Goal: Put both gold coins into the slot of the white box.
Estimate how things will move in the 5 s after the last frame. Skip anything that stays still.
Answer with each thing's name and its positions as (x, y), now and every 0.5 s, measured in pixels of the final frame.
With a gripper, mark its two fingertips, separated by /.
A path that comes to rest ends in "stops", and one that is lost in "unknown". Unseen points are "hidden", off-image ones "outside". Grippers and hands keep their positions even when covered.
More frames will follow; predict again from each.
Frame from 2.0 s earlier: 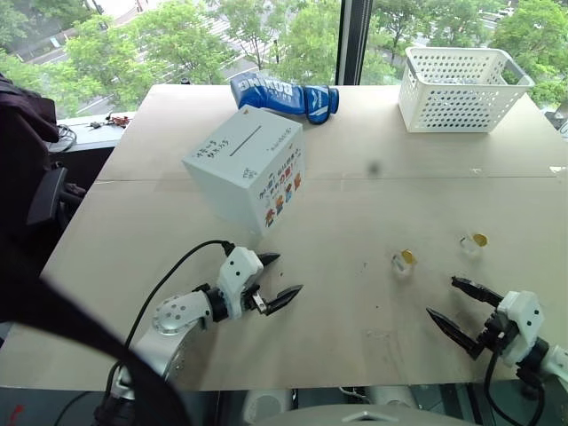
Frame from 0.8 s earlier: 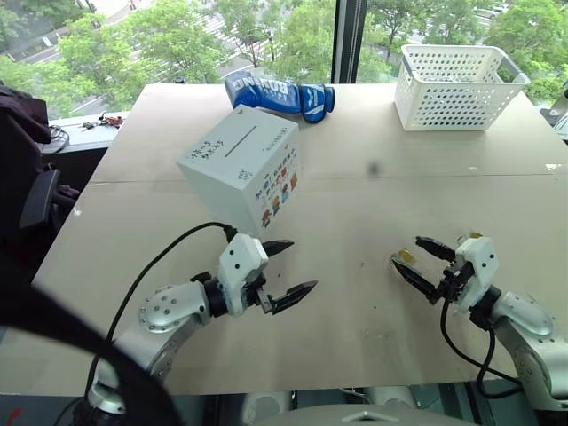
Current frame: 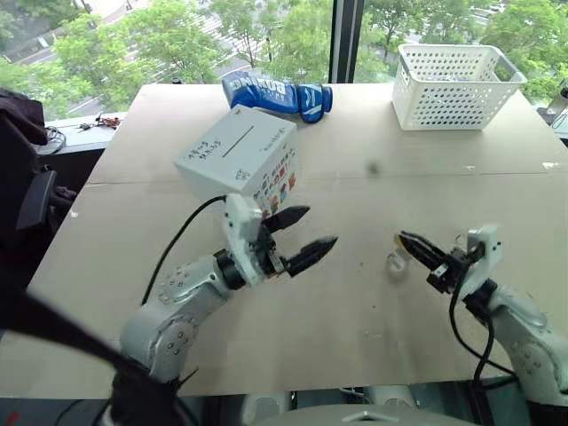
gold coin: (401, 241) (362, 163) (334, 159) (333, 158) (285, 120) (240, 122) (233, 129) (239, 133) hidden hidden hidden
left gripper: (311, 208)/(338, 237) (324, 142)/(328, 145) (325, 147)/(328, 150) (330, 153)/(333, 156) (284, 114)/(287, 117) (242, 119)/(244, 122) (236, 126)/(238, 130) (241, 133)/(243, 136) (267, 145)/(277, 157) (308, 162)/(332, 189) (319, 204)/(339, 233)
right gripper: (398, 235)/(401, 232) (365, 156)/(367, 152) (336, 150)/(338, 146) (334, 147)/(336, 143) (358, 151)/(367, 144) (340, 183)/(353, 152) (335, 177)/(349, 146) (335, 175)/(350, 143) (369, 182)/(387, 154) (422, 195)/(446, 175) (450, 221)/(473, 205)

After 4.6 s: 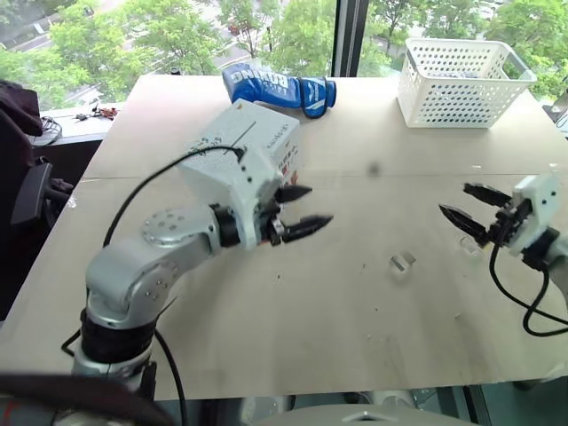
gold coin: hidden hidden (479, 239) (478, 235) (444, 195) (398, 159) (352, 123) (325, 98) hidden hidden hidden
left gripper: (312, 189)/(334, 217) (321, 207)/(340, 237) (329, 225)/(346, 256) (324, 211)/(343, 239) (323, 164)/(340, 184) (337, 133)/(347, 145) (351, 102)/(355, 106) (327, 81)/(330, 83) (284, 92)/(286, 95) (242, 128)/(244, 131) (229, 130)/(250, 138)
right gripper: (438, 205)/(463, 186) (453, 225)/(476, 210) (467, 244)/(488, 233) (472, 237)/(479, 232) (441, 197)/(445, 192) (395, 160)/(398, 155) (350, 124)/(352, 119) (347, 141)/(359, 129) (334, 169)/(352, 134) (327, 182)/(342, 135) (331, 176)/(348, 130)

